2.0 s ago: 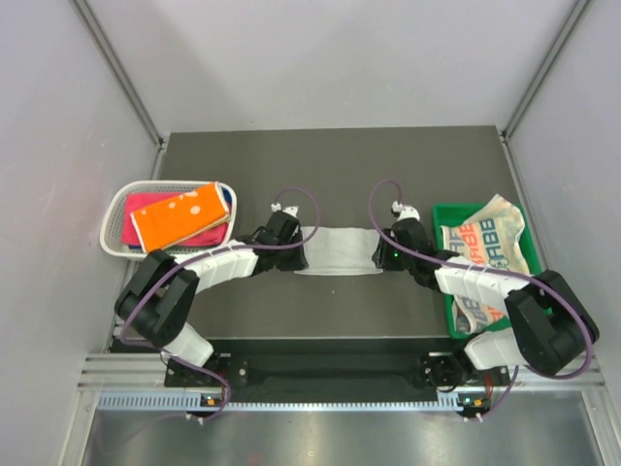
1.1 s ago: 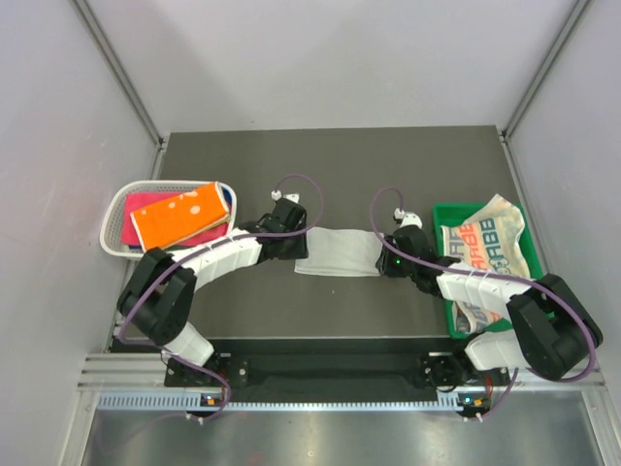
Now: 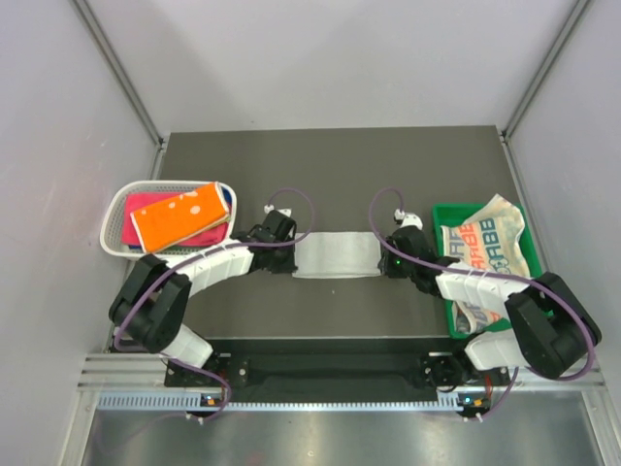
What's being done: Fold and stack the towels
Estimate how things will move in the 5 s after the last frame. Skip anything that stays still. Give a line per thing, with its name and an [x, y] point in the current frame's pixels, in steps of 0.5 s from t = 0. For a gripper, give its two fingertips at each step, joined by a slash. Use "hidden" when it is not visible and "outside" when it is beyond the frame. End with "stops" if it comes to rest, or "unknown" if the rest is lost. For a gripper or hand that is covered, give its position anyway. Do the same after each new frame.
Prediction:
light grey towel: [338, 255] [338, 255] [338, 255] [338, 255] [337, 255] [337, 255] [325, 254] [294, 241] [257, 213] [234, 194] [233, 187]
robot's left gripper: [293, 270]/[293, 270] [294, 269]/[300, 269] [284, 250]/[301, 249] [282, 259]/[298, 256] [289, 258]/[305, 254] [296, 254]/[308, 251] [300, 254]/[300, 254] [247, 223]/[247, 223] [220, 186]/[220, 186] [205, 170]/[205, 170] [208, 162]/[209, 162]
robot's right gripper: [380, 264]/[384, 265] [381, 262]/[386, 263] [378, 245]/[385, 245] [329, 257]/[334, 256] [322, 269]/[326, 268] [321, 268]/[325, 268] [323, 268]/[327, 267] [326, 239]/[331, 238] [325, 245]/[329, 244] stops

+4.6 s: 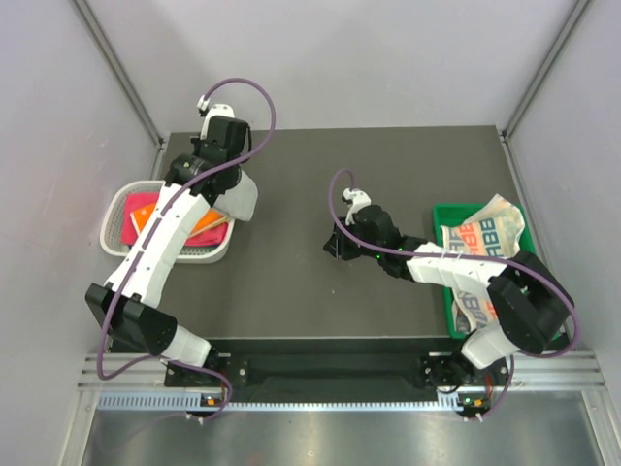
light grey towel: [234, 193] [233, 186] [221, 191] [203, 205] [193, 209] [189, 211] [186, 212] [182, 213] stops
robot's left gripper: [205, 170]/[205, 170] [209, 162]/[209, 162] [188, 162]/[188, 162] [164, 211]/[165, 211] [153, 217]/[153, 217] [151, 223]/[151, 223] [144, 225]/[150, 220] [136, 223]/[157, 206] [168, 211]/[191, 196] [255, 220]/[279, 217] [294, 237]/[316, 241]
robot's right gripper: [325, 246]/[329, 245] [325, 246]/[329, 245] [325, 246]/[329, 245] [324, 251]/[328, 250] [323, 253]/[326, 252] [323, 253]/[326, 252] [323, 253]/[327, 252] [323, 252]/[329, 250] [326, 249]/[335, 247] [379, 213]/[395, 214] [452, 236]/[476, 252]

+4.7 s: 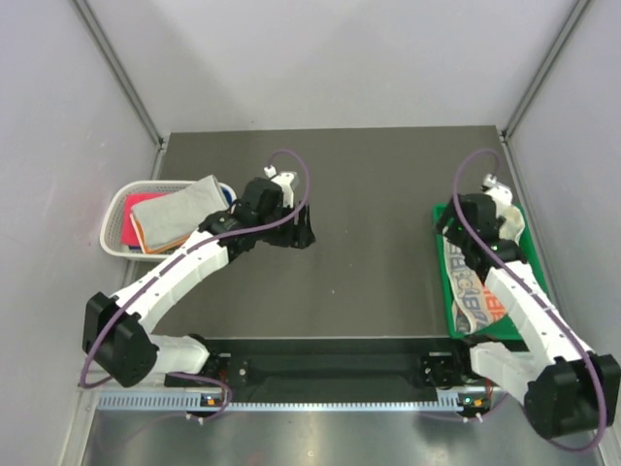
rabbit print towel: [486, 263] [482, 264] [477, 263] [429, 159] [339, 239] [324, 276] [325, 280] [325, 280] [326, 280] [327, 279] [334, 263]
robot's left gripper: [290, 235]/[313, 238] [295, 239]/[317, 243] [293, 237]/[315, 241] [262, 209]/[287, 208] [222, 193]/[248, 185] [276, 221]/[299, 220] [292, 215]/[313, 215] [296, 218]/[313, 219] [300, 218]/[313, 218] [308, 219]/[309, 219] [293, 207]/[293, 207]
robot's right gripper: [441, 222]/[466, 234] [447, 241]/[464, 253] [475, 217]/[475, 217] [418, 119]/[418, 119] [311, 280]/[311, 280] [336, 312]/[350, 301] [375, 256]/[389, 255] [373, 250]/[387, 252] [373, 244]/[383, 245] [377, 240]/[378, 240] [376, 210]/[377, 210]

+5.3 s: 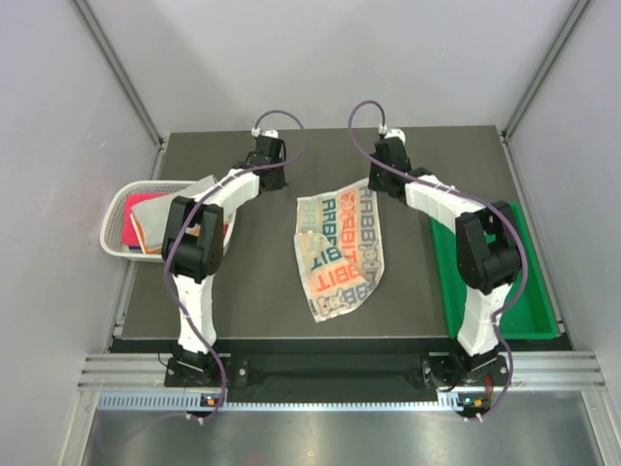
rabbit print towel: [341, 248] [351, 224] [352, 230] [352, 232] [351, 234] [343, 231] [337, 240] [334, 230] [336, 223] [337, 219] [323, 204]
robot's left gripper: [278, 185]/[278, 185] [293, 179]/[307, 177] [305, 182]/[320, 179] [311, 184]/[313, 183] [304, 190]/[304, 190] [296, 184]/[296, 184] [278, 202]/[278, 202] [273, 181]/[273, 181] [270, 178]/[270, 178] [266, 159]/[266, 159] [278, 113]/[278, 113]
robot's right gripper: [373, 182]/[373, 182] [377, 162]/[377, 162] [375, 185]/[375, 185] [372, 194]/[372, 194] [374, 189]/[374, 189] [381, 180]/[381, 180] [400, 192]/[400, 192] [406, 168]/[406, 168] [417, 164]/[417, 164] [410, 147]/[410, 147] [376, 120]/[376, 120]

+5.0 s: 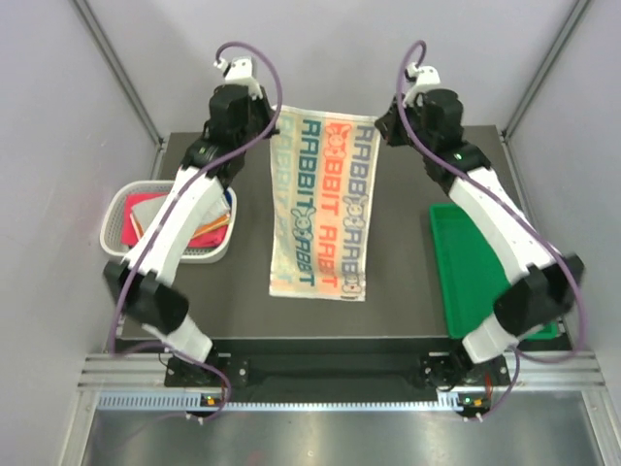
rabbit print towel: [322, 204] [326, 207] [324, 225] [324, 235] stops
robot's left gripper: [274, 114]/[274, 114] [288, 140]/[288, 140] [285, 190]/[285, 190] [281, 216]/[281, 216] [280, 230]/[280, 230] [280, 238]/[280, 238] [279, 241]/[279, 241] [277, 253]/[280, 252] [270, 244]/[275, 243] [274, 253]/[283, 252] [269, 263]/[280, 262]
robot's right gripper: [378, 121]/[378, 121] [369, 133]/[369, 133] [369, 192]/[369, 192] [365, 222]/[365, 222] [362, 231]/[362, 231] [365, 246]/[365, 246] [363, 246]/[363, 246] [363, 261]/[366, 261] [361, 258]/[369, 258] [363, 265]/[370, 264] [359, 275]/[368, 274]

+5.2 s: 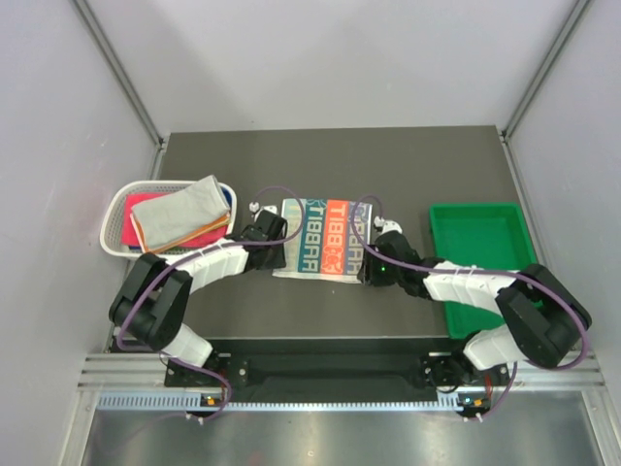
rabbit print towel: [323, 240] [325, 247] [327, 260] stops
robot's left gripper: [272, 264]/[282, 263] [282, 277]/[284, 277] [277, 297]/[286, 296] [296, 242]/[300, 242] [301, 224]/[301, 224] [299, 222]/[299, 222] [287, 219]/[287, 219] [269, 217]/[277, 216] [264, 218]/[278, 216] [266, 232]/[280, 229] [269, 227]/[281, 225]
robot's right gripper: [359, 276]/[368, 275] [371, 280]/[371, 280] [378, 293]/[386, 292] [351, 241]/[353, 241] [314, 213]/[314, 213] [320, 217]/[320, 217] [340, 212]/[340, 212] [356, 208]/[356, 209] [368, 203]/[374, 205] [361, 219]/[369, 220] [358, 215]/[366, 215]

